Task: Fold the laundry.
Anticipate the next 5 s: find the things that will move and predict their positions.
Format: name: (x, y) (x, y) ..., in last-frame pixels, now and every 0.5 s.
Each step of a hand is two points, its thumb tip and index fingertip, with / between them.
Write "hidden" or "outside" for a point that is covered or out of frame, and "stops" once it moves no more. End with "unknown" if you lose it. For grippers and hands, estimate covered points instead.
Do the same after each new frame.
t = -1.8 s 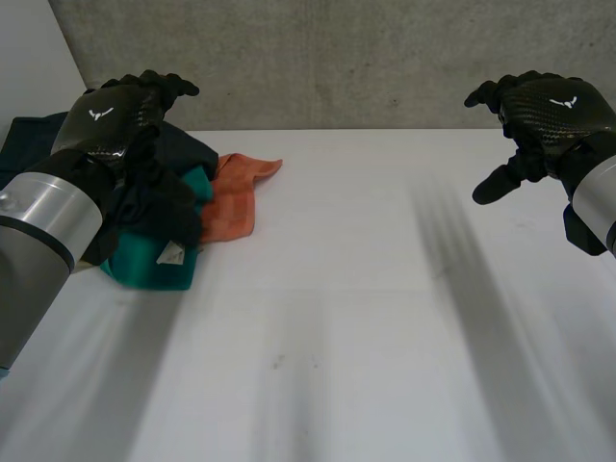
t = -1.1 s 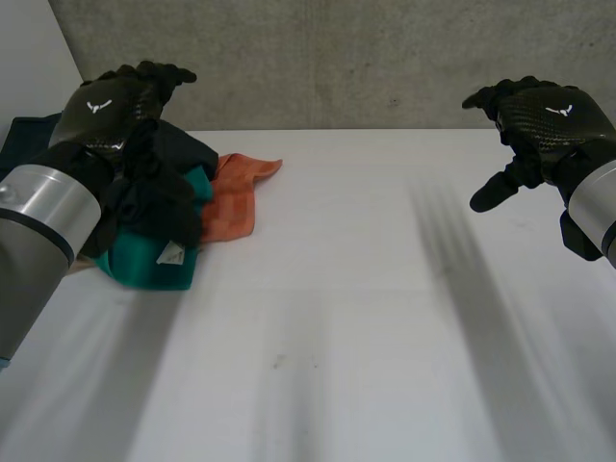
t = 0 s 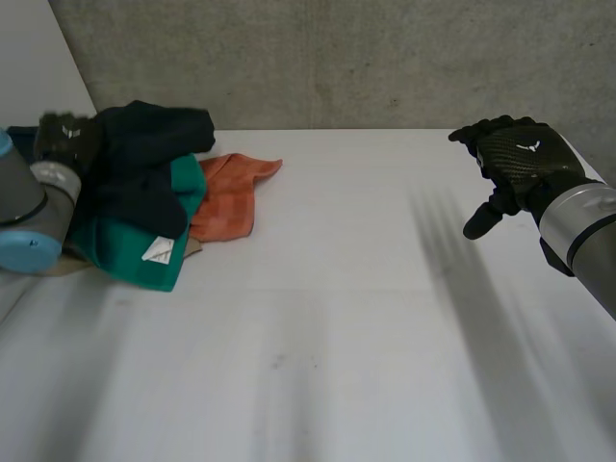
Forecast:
dark navy shorts: (121, 164) (342, 168) (375, 229) (385, 248) (395, 267) (400, 274) (400, 274) (400, 274) (400, 274) (400, 274) (409, 276)
green towel: (132, 217) (132, 210) (132, 210) (132, 210) (132, 210) (132, 210) (132, 210) (68, 181) (40, 166) (59, 182) (65, 188)
orange towel: (221, 195) hidden (221, 195) (221, 195) (221, 195) (221, 195) (221, 195) (168, 179) (149, 175) (166, 181) (171, 183)
gray towel: hidden (120, 173) (120, 173) (120, 173) (120, 173) hidden (120, 173) (82, 155) (71, 149) (79, 156) (82, 159)
left robot hand: (104, 171)/(111, 130) (310, 133)/(322, 89) (282, 199)/(309, 116) (318, 234)/(354, 148) (355, 269)/(400, 180) (259, 190)/(299, 88) (192, 239)/(220, 185) (123, 213)/(135, 172) (96, 200)/(98, 167) (252, 267)/(275, 186) (337, 282)/(351, 247)
right robot hand: (467, 234)/(450, 138) (474, 222)/(460, 125) (472, 226)/(452, 131) (473, 225)/(452, 128) (475, 223)/(452, 126) (472, 223)/(447, 125) (465, 256)/(440, 165) (464, 261)/(438, 173) (461, 261)/(438, 172) (480, 250)/(449, 156) (500, 289)/(466, 197)

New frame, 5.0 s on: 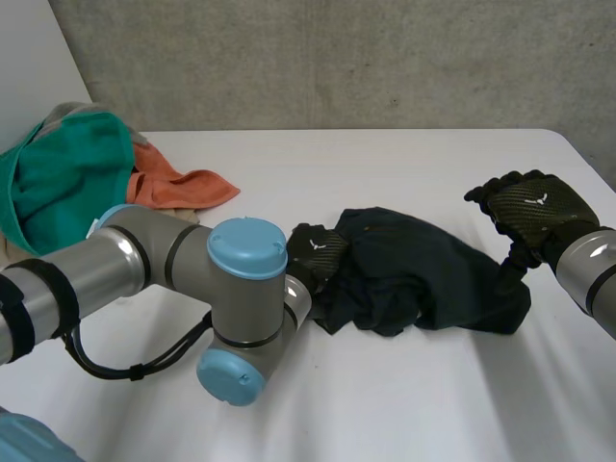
dark navy shorts: (409, 276) (383, 267) (384, 268) (329, 223) (286, 212) (346, 297) (343, 295) (330, 281) (308, 261) (321, 278) (338, 262)
left robot hand: (337, 282)/(351, 247) (294, 140)/(323, 54) (286, 210)/(311, 148) (281, 172)/(300, 128) (330, 165)/(365, 111) (378, 315)/(437, 248) (317, 273)/(352, 227) (269, 227)/(290, 191) (250, 192)/(271, 153) (260, 215)/(280, 184) (238, 207)/(256, 176)
right robot hand: (500, 289)/(466, 197) (504, 272)/(475, 178) (500, 280)/(470, 188) (498, 278)/(468, 188) (503, 273)/(474, 184) (493, 281)/(468, 202) (453, 283)/(436, 229) (437, 258)/(417, 203) (435, 216)/(402, 140) (380, 244)/(360, 217) (479, 213)/(455, 182)

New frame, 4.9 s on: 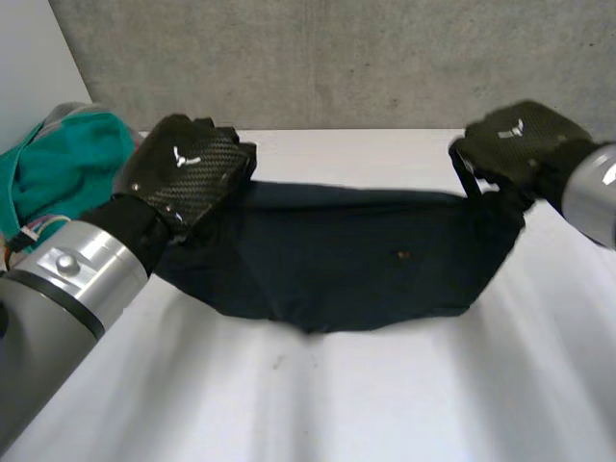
dark navy shorts: (337, 255) (340, 291) (339, 306) (340, 160) (339, 161) (336, 230) (334, 237) (332, 243) (334, 246) (352, 282) (346, 245)
left robot hand: (236, 197)/(253, 168) (246, 243)/(266, 208) (250, 264)/(273, 226) outside (239, 291)/(253, 252) (235, 299)/(250, 261) (229, 313)/(245, 275) (223, 326)/(240, 290) (198, 315)/(218, 269) (235, 280)/(255, 242) (238, 270)/(257, 232)
right robot hand: (481, 197)/(459, 171) (470, 274)/(440, 226) (452, 318)/(422, 270) (469, 144)/(452, 115) (459, 176)/(445, 148) (442, 283)/(425, 249) (444, 291)/(425, 256) (445, 298)/(425, 262) (469, 284)/(444, 247) (474, 293)/(452, 259) (456, 255)/(436, 221)

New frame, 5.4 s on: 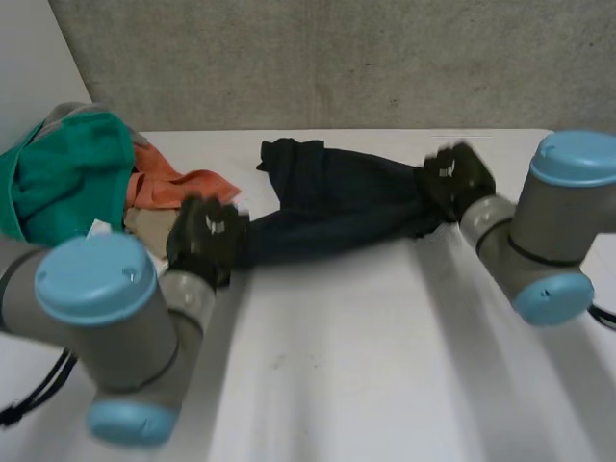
dark navy shorts: (337, 200) (327, 292) (322, 316) (322, 316) (318, 314) (318, 314) (316, 311) (314, 307) (330, 310) (351, 316) (369, 264)
left robot hand: (231, 268)/(247, 229) (222, 354)/(250, 314) (271, 236)/(312, 184) (268, 250)/(297, 215) (227, 264)/(242, 234) (219, 262)/(242, 210) (200, 284)/(227, 228) (208, 424)/(246, 330) (226, 401)/(259, 326) (245, 337)/(269, 296) (263, 201)/(278, 163)
right robot hand: (438, 214)/(419, 178) (465, 336)/(440, 305) (464, 366)/(444, 335) (462, 368)/(440, 337) (459, 366)/(435, 335) (458, 363)/(434, 330) (462, 354)/(438, 320) (456, 320)/(430, 283) (472, 324)/(447, 288) (494, 339)/(470, 303) (473, 235)/(455, 206)

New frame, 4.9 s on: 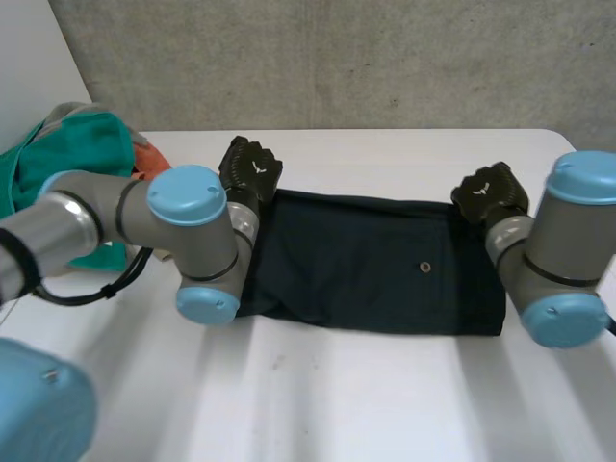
dark navy shorts: (371, 265) (363, 262) (364, 261) (368, 260) (360, 270) (361, 278) (358, 277) (355, 278) (399, 231) (527, 203) (579, 194)
left robot hand: (265, 202)/(279, 170) (257, 198)/(273, 133) (244, 213)/(263, 131) (231, 232)/(253, 137) (286, 167)/(307, 58) (322, 289)/(344, 242) (346, 284)/(407, 198) (355, 284)/(438, 177) (347, 284)/(431, 177) (349, 277)/(430, 168) (346, 267)/(425, 155)
right robot hand: (472, 226)/(454, 199) (478, 270)/(458, 235) (410, 286)/(390, 248) (322, 294)/(303, 255) (408, 241)/(373, 141) (419, 308)/(395, 240) (424, 318)/(408, 238) (413, 319)/(401, 252) (446, 243)/(433, 200) outside outside

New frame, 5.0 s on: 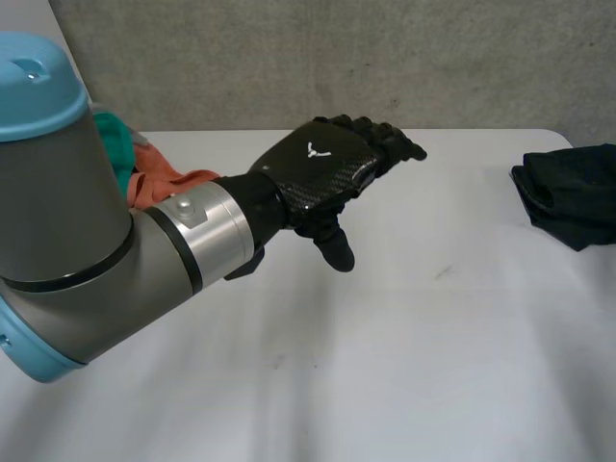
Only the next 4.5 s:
green towel: (65, 188) (65, 188) (96, 164) (279, 228) (313, 250) (313, 250) (313, 250) (313, 250) (316, 246) (325, 234)
gray towel: (82, 159) (82, 159) (82, 188) (116, 184) (121, 187) stops
left robot hand: (346, 267)/(425, 155) (89, 142)/(104, 49) (108, 123)/(114, 87) (316, 237)/(350, 159) (260, 221)/(293, 138) (197, 233)/(226, 182) (204, 225)/(224, 194) (203, 226)/(226, 192) (198, 216)/(219, 185) (193, 183)/(207, 164)
right robot hand: outside (492, 305)/(435, 228) (492, 300)/(441, 217) (513, 255)/(486, 158) (467, 292)/(432, 196) (398, 331)/(358, 257) (397, 310)/(369, 261) (396, 309)/(368, 260) (406, 295)/(378, 245) (433, 256)/(405, 207)

